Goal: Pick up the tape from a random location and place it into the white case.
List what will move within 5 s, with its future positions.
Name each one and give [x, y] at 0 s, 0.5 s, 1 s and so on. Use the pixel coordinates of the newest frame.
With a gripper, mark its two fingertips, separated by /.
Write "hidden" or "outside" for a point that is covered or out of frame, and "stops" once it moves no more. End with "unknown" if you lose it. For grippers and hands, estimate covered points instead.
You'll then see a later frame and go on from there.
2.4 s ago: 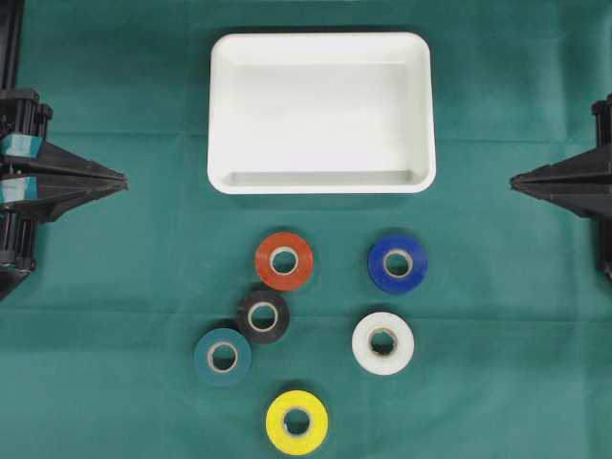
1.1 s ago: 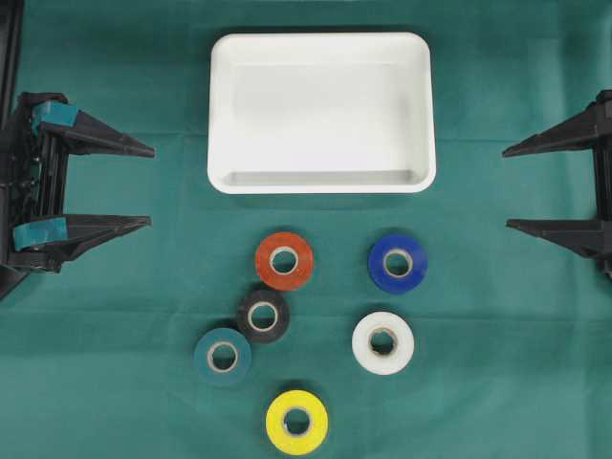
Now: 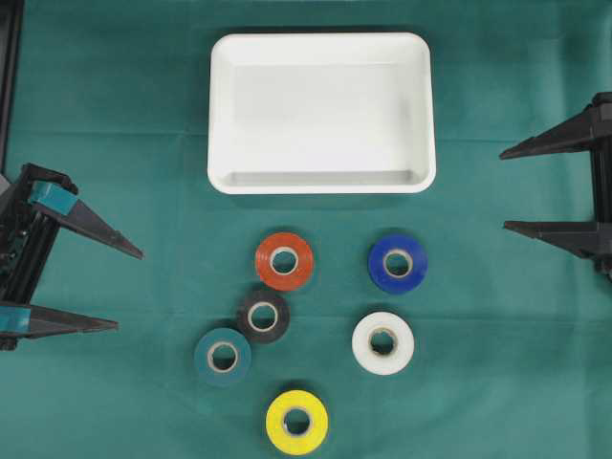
robot's left gripper: [146, 249]/[111, 337] [214, 272]/[183, 360] [306, 334]/[272, 425] [324, 341]/[291, 432] [330, 348]/[302, 431] [330, 348]/[303, 429] [331, 348]/[304, 429] [333, 352]/[306, 432] [337, 361]/[312, 433] [327, 366]/[303, 432] [324, 362]/[302, 424]
robot's right gripper: [514, 232]/[505, 150] [506, 234]/[498, 153] [505, 233]/[496, 151] [504, 233]/[496, 151] [504, 232]/[496, 150] [503, 232]/[495, 150] [503, 233]/[495, 151] [498, 234]/[491, 153] [498, 234]/[491, 153] [496, 236]/[488, 154] [493, 236]/[485, 156]

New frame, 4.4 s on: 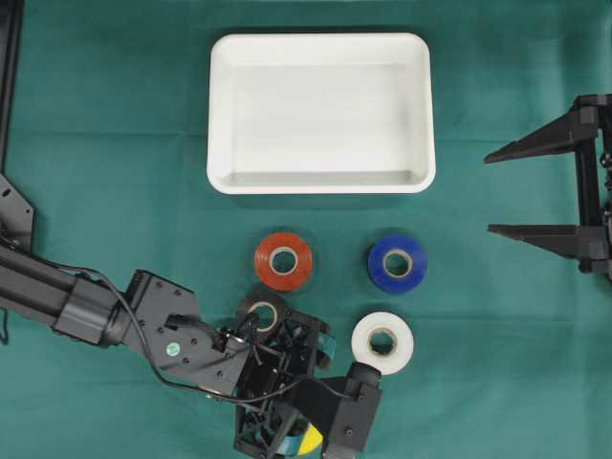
yellow tape roll: [296, 422] [296, 422] [298, 418] [301, 411] [295, 423] [284, 430] [270, 430] [265, 430] [265, 430] [269, 417] [288, 337]
robot's left gripper: [329, 366]/[304, 433] [324, 363]/[301, 425] [320, 373]/[307, 409] [315, 386]/[310, 400] [317, 395]/[312, 411] [314, 396]/[307, 415] [299, 389]/[291, 410] [299, 381]/[291, 402] [299, 381]/[291, 402] [299, 380]/[291, 401] [303, 295]/[299, 314]

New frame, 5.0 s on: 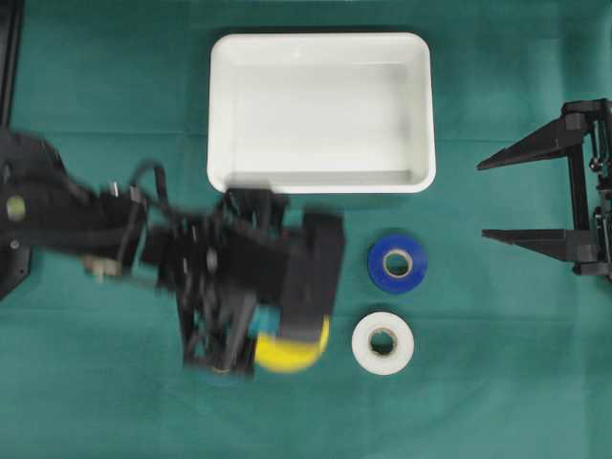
yellow tape roll: [289, 331] [271, 234] [253, 137] [258, 59] [315, 45] [318, 45] [316, 50] [313, 54] [308, 83] [307, 108] [309, 119]
robot's left gripper: [302, 287]/[298, 307] [256, 125]/[259, 142] [212, 36]/[219, 52] [253, 31]/[260, 46] [312, 10]/[319, 25] [311, 11]/[318, 26] [311, 11]/[318, 26] [310, 17]/[317, 32] [301, 61]/[307, 74] [303, 85]/[308, 97] [303, 95]/[309, 107]

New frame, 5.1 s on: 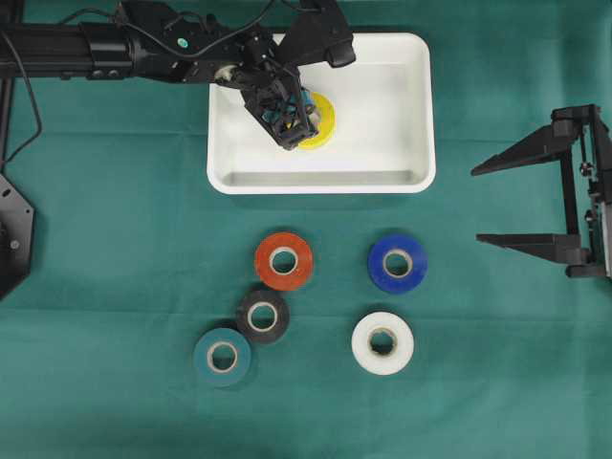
robot's left gripper: [303, 96]/[309, 108] [307, 92]/[318, 117] [299, 79]/[321, 129] [303, 43]/[326, 103] [321, 94]/[336, 159] [304, 130]/[312, 199] [222, 118]/[228, 193] [138, 123]/[142, 199] [122, 135]/[125, 208] stops
robot's right gripper: [482, 242]/[476, 166] [482, 242]/[476, 166] [482, 242]/[476, 166] [483, 242]/[477, 165] [483, 242]/[477, 165] [485, 242]/[479, 164] [503, 237]/[496, 158] [512, 237]/[506, 158] [512, 239]/[506, 161] [511, 240]/[504, 163] [509, 279]/[494, 203]

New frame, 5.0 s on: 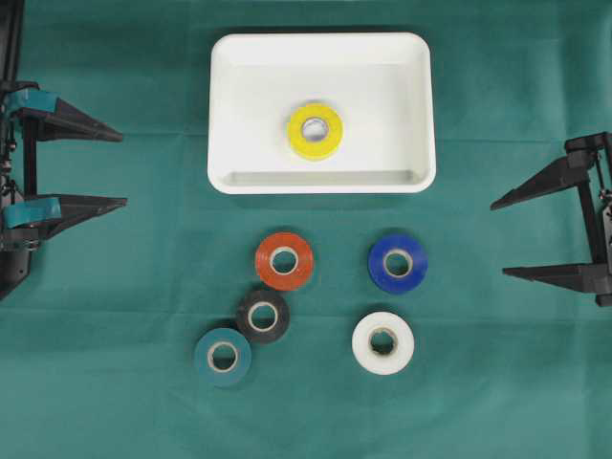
robot's right gripper: [509, 279]/[494, 203] [467, 296]/[450, 219] [379, 321]/[362, 243] [279, 346]/[264, 268] [266, 347]/[252, 271] [283, 357]/[269, 288] [283, 358]/[269, 289] [281, 359]/[267, 289] [277, 362]/[264, 295] [271, 372]/[257, 310] [270, 374]/[256, 314]

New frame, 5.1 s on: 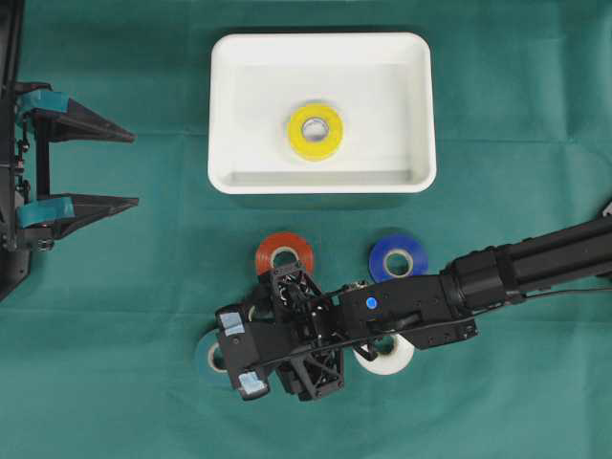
black tape roll: [263, 317] [263, 315] [263, 314] [264, 310] [266, 305] [270, 297] [274, 289] [277, 281] [278, 281] [278, 279] hidden
robot's right gripper: [269, 374]/[256, 314] [263, 352]/[259, 332] [263, 352]/[259, 331] [267, 348]/[262, 328] [273, 343]/[268, 320] [280, 334]/[274, 309] [288, 321]/[283, 294] [291, 319]/[285, 291] [291, 319]/[285, 291] [292, 315]/[286, 287] [279, 206]/[279, 180]

